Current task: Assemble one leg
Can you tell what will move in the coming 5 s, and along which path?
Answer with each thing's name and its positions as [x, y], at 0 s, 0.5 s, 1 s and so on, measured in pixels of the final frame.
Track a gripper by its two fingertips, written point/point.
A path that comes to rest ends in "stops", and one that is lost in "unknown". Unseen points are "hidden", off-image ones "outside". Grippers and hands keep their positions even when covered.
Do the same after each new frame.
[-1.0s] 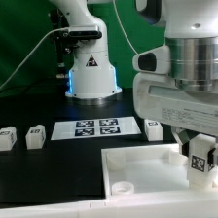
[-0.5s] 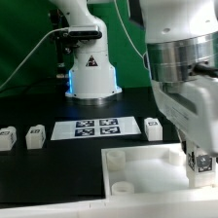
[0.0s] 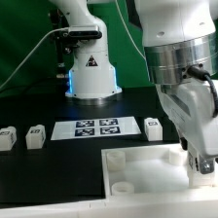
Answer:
gripper: [189, 150]/[203, 168] [189, 152]/outside [183, 158]/outside [193, 158]/[216, 157] [191, 157]/[212, 160] [193, 155]/[204, 163] [197, 155]/[199, 163] [193, 151]/outside [184, 155]/outside [182, 158]/outside [192, 156]/[214, 156]

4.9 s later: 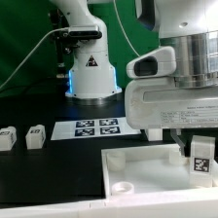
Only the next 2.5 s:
gripper: [192, 156]/[216, 156] [193, 155]/[212, 159] [199, 154]/[206, 161] [199, 153]/[203, 164] [188, 152]/outside [188, 139]/outside

